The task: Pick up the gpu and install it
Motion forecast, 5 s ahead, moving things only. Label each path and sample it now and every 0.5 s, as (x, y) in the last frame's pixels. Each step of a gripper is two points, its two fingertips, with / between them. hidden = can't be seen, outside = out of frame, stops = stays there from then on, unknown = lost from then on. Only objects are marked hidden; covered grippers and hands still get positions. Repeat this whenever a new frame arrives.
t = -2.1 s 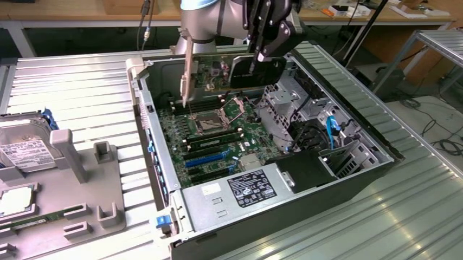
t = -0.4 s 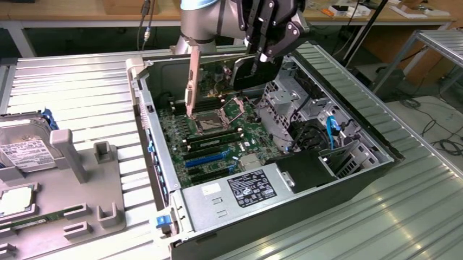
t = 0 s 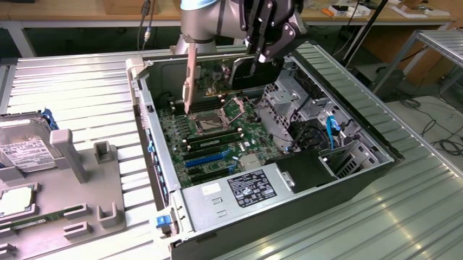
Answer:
graphics card with black heatsink: (233, 75) (232, 77) (230, 82) (227, 87) (225, 92) (224, 97) (223, 100) (221, 104) (219, 108) (217, 111) (216, 114)
gripper: (249, 64)/(255, 70) (249, 66)/(254, 73) (247, 71)/(251, 78) (244, 76)/(249, 83) (242, 81)/(246, 88) (240, 87)/(245, 93) (240, 89)/(244, 96) (239, 92)/(243, 99) (238, 94)/(242, 101) (234, 98)/(238, 105) (231, 102)/(235, 109)

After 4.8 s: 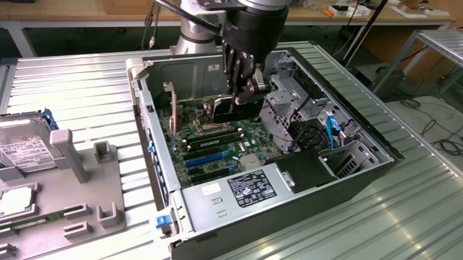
graphics card with black heatsink: (216, 113) (216, 116) (217, 118) (217, 121) (217, 123) (217, 126) (216, 129) (215, 133) (214, 134) (212, 134) (210, 137)
gripper: (232, 101)/(235, 108) (231, 104)/(234, 111) (231, 110)/(235, 117) (233, 111)/(236, 118) (232, 112)/(235, 119) (231, 116)/(234, 123) (230, 120)/(233, 126) (229, 124)/(232, 131) (228, 126)/(231, 133) (226, 126)/(228, 132) (224, 127)/(227, 134)

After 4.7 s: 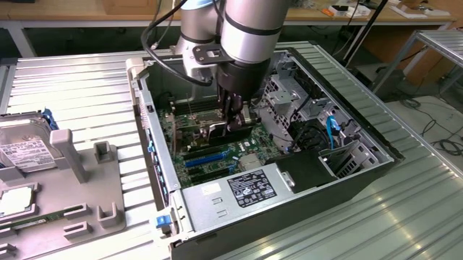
graphics card with black heatsink: (211, 135) (209, 138) (207, 141) (205, 144) (205, 145) (205, 147) (205, 148) (204, 149) stops
gripper: (225, 126)/(228, 133) (224, 128)/(227, 135) (221, 131)/(224, 138) (219, 135)/(222, 141) (219, 137)/(221, 144) (218, 138)/(221, 145) (218, 140)/(220, 146) (215, 141)/(218, 147) (215, 141)/(218, 147) (215, 143)/(217, 149) (214, 144)/(217, 151)

